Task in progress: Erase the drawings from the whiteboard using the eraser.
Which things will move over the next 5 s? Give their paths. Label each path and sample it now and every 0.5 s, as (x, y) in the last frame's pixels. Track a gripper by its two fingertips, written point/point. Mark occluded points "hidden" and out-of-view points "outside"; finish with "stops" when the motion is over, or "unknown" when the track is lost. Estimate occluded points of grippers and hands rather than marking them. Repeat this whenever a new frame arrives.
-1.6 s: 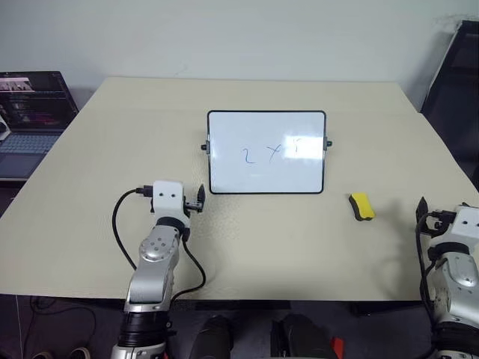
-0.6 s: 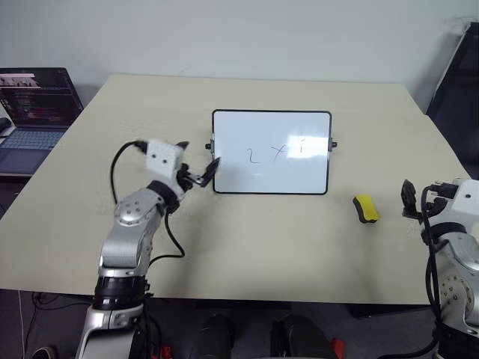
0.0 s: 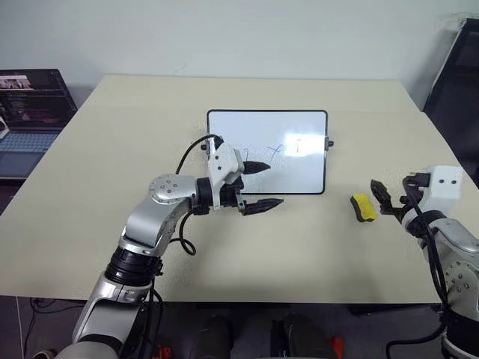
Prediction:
yellow and black eraser: (363, 207) (363, 207) (363, 207) (364, 204) (356, 191) (302, 144) (301, 141) (305, 144) (299, 147) (301, 144) (302, 149)
left gripper: (271, 167)/(284, 200) (273, 176)/(284, 210) (275, 183)/(285, 218) (273, 180)/(284, 214) (257, 167)/(274, 195) (244, 153)/(265, 179) (244, 154)/(265, 179) (245, 155)/(266, 180) (247, 158)/(268, 183) (237, 155)/(259, 177) (220, 156)/(245, 175)
right gripper: (371, 179)/(409, 177) (355, 191)/(391, 185) (345, 199)/(376, 191) (351, 196)/(367, 191) (341, 186)/(359, 183) (289, 141)/(304, 135) (289, 139)/(304, 133) (294, 142)/(308, 135) (288, 145)/(302, 138) (290, 143)/(304, 135) (289, 147)/(304, 140)

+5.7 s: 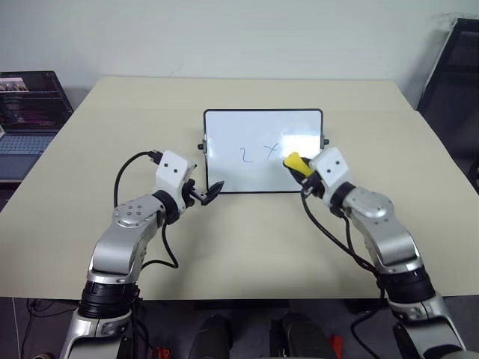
yellow and black eraser: (298, 166) (280, 151) (276, 147) (283, 147) (278, 156) (274, 159) (276, 158) (278, 156) (294, 174) (282, 168) (263, 154)
left gripper: (197, 165)/(225, 181) (204, 162)/(230, 180) (212, 160)/(236, 180) (217, 163)/(241, 184) (219, 166)/(243, 187) (220, 170)/(243, 191) (220, 172)/(243, 194) (205, 173)/(230, 191) (197, 165)/(223, 180) (198, 164)/(225, 180) (202, 164)/(227, 182)
right gripper: (284, 163)/(299, 156) (268, 150)/(281, 142) (266, 148)/(278, 139) (273, 148)/(285, 138) (268, 157)/(278, 147) (264, 162)/(274, 150) (265, 160)/(276, 149) (264, 157)/(279, 147) (278, 172)/(294, 166) (268, 167)/(282, 160) (252, 157)/(263, 146)

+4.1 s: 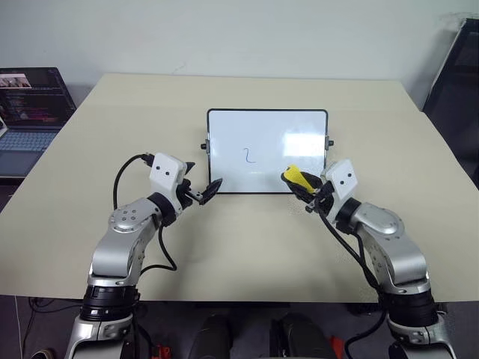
yellow and black eraser: (298, 179) (279, 165) (259, 151) (254, 149) (255, 148) (256, 147) (255, 152) (254, 158) (257, 156) (255, 148) (263, 159)
left gripper: (195, 163)/(222, 178) (199, 164)/(225, 180) (202, 164)/(228, 183) (207, 166)/(232, 186) (209, 167)/(234, 187) (212, 167)/(237, 188) (213, 169)/(238, 189) (214, 169)/(238, 189) (215, 170)/(239, 191) stops
right gripper: (281, 176)/(297, 171) (265, 165)/(278, 157) (248, 155)/(259, 143) (243, 153)/(253, 140) (245, 152)/(254, 139) (247, 151)/(256, 138) (245, 157)/(252, 144) (245, 163)/(250, 149) (248, 161)/(254, 147) (245, 153)/(253, 140) (253, 162)/(262, 150)

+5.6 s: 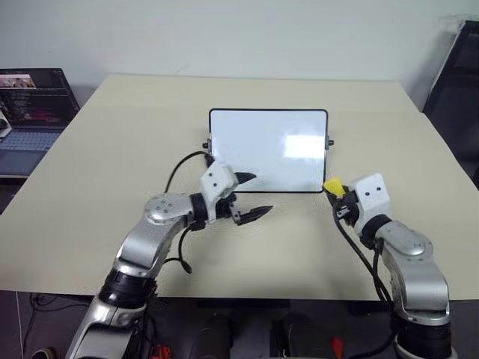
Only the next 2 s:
yellow and black eraser: (336, 190) (365, 195) (358, 203) stops
left gripper: (257, 176)/(273, 206) (302, 187)/(306, 223) (309, 189)/(313, 226) (259, 179)/(277, 205) (180, 199)/(212, 207)
right gripper: (324, 188)/(341, 184) (353, 191)/(370, 186) (347, 197)/(364, 191) (341, 188)/(373, 183) (348, 211)/(383, 206)

